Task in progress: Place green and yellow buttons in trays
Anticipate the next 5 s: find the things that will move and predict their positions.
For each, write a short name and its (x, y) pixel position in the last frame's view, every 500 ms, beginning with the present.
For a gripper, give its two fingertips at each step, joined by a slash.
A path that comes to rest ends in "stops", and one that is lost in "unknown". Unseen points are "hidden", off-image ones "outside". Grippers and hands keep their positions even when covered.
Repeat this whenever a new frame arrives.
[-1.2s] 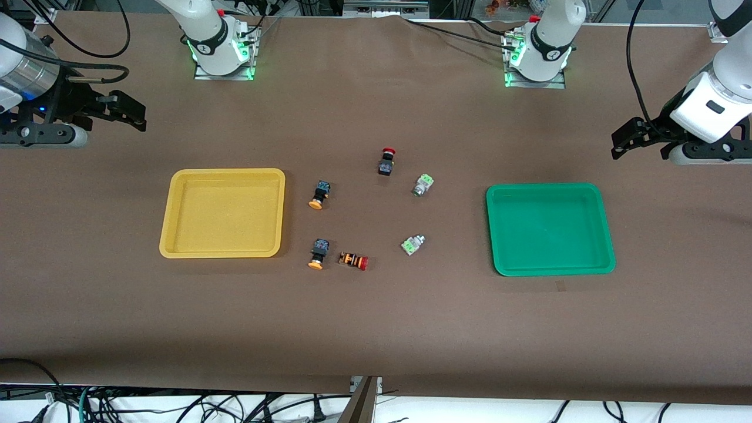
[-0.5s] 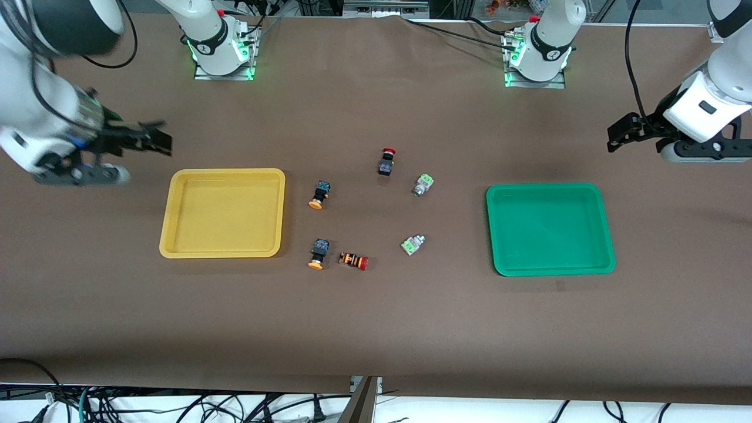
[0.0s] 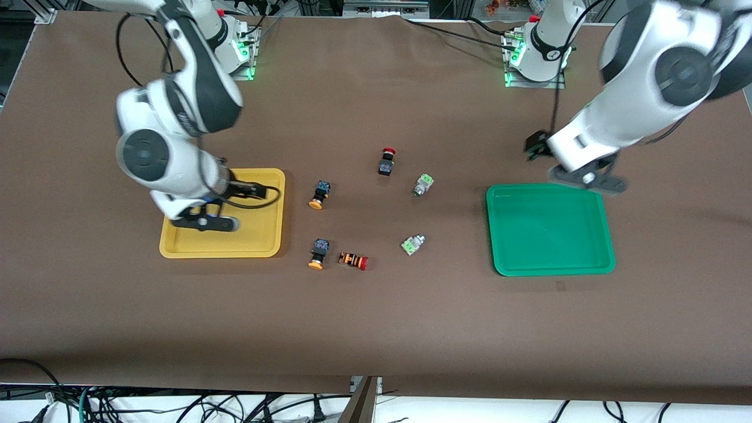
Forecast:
yellow push button: (320, 195) (320, 195) (320, 195) (283, 198) (234, 201) (210, 202) hidden (213, 204) (213, 204) (213, 204) hidden
green push button: (412, 244) (412, 244) hidden (412, 244) hidden hidden hidden (523, 228) stops
robot's left gripper: (533, 156)/(574, 165) (443, 230)/(476, 244) (400, 227)/(427, 244) (404, 238)/(428, 255) (409, 245)/(420, 252) (494, 235)/(508, 242) (514, 225)/(533, 234) (452, 194)/(483, 207) (407, 177)/(435, 187) (413, 179)/(432, 185) (440, 182)/(454, 186)
robot's right gripper: (221, 191)/(258, 195) (292, 187)/(322, 196) (308, 192)/(332, 200) (301, 193)/(314, 196) (203, 206)/(218, 205) (200, 209)/(223, 208) (270, 222)/(302, 226) (297, 241)/(326, 246) (304, 245)/(328, 248) (302, 248)/(316, 250) (249, 225)/(263, 226)

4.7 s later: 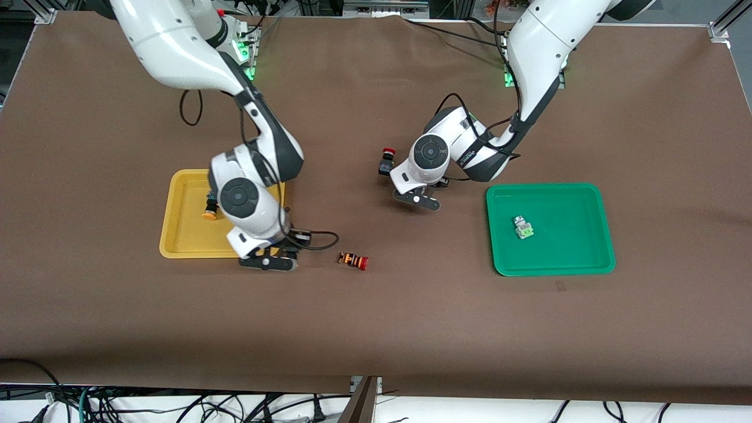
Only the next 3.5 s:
robot's left gripper: (416, 178)/(429, 182) (475, 193)/(489, 198) (562, 225)/(575, 233) (558, 227)/(581, 243) (593, 197)/(637, 214) (608, 180)/(659, 187) (608, 180)/(659, 187) (606, 173)/(655, 177)
robot's right gripper: (286, 244)/(300, 246) (243, 214)/(256, 214) (224, 208)/(252, 209) (165, 164)/(208, 165) (95, 134)/(145, 135) (99, 128)/(149, 126) stops

